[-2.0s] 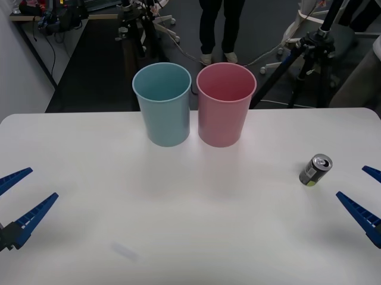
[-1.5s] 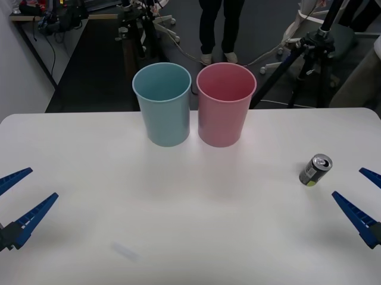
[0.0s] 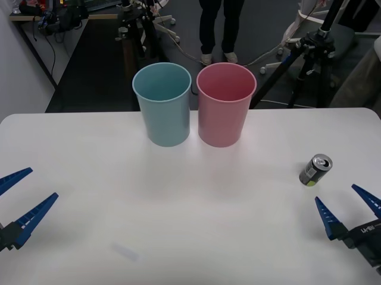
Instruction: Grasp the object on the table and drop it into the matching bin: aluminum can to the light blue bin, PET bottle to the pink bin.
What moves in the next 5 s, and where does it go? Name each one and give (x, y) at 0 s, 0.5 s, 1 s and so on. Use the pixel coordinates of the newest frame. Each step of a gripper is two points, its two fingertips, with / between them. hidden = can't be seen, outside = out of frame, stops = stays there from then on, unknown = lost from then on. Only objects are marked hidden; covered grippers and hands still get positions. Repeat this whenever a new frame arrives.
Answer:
dark aluminum can: (316, 170) (316, 170) (316, 170) (316, 170) (316, 170) (316, 170) (316, 170) (314, 170) (313, 167) (312, 158) (294, 140)
robot's right gripper: (319, 198)/(353, 187) (309, 189)/(341, 179) (304, 178)/(336, 170) (296, 169)/(327, 161) (293, 163)/(324, 157) (296, 160)/(327, 155) (293, 163)/(325, 158) (302, 162)/(314, 160) (306, 160)/(308, 160) (305, 149)/(307, 148) (283, 129)/(285, 128)

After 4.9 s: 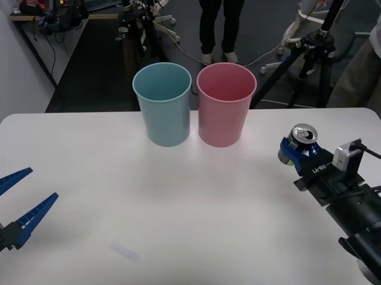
dark aluminum can: (297, 144) (272, 115) (238, 82) (206, 52) (185, 38) (170, 40) hidden hidden hidden hidden hidden
robot's right gripper: (286, 133)/(289, 132) (260, 102)/(262, 100) (225, 68)/(227, 67) (193, 39)/(196, 38) (175, 27)/(178, 26) (159, 34)/(162, 33) (156, 34)/(160, 33) (141, 39)/(175, 28) (140, 39)/(177, 28) (153, 52)/(191, 38) (202, 105)/(237, 82)

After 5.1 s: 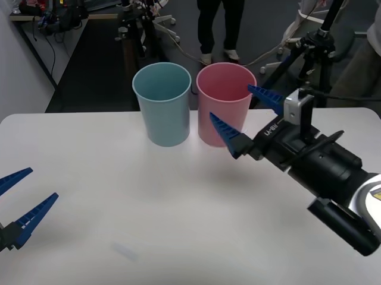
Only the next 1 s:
robot's right gripper: (211, 110)/(245, 86) (288, 148)/(315, 118) (344, 189)/(367, 160)

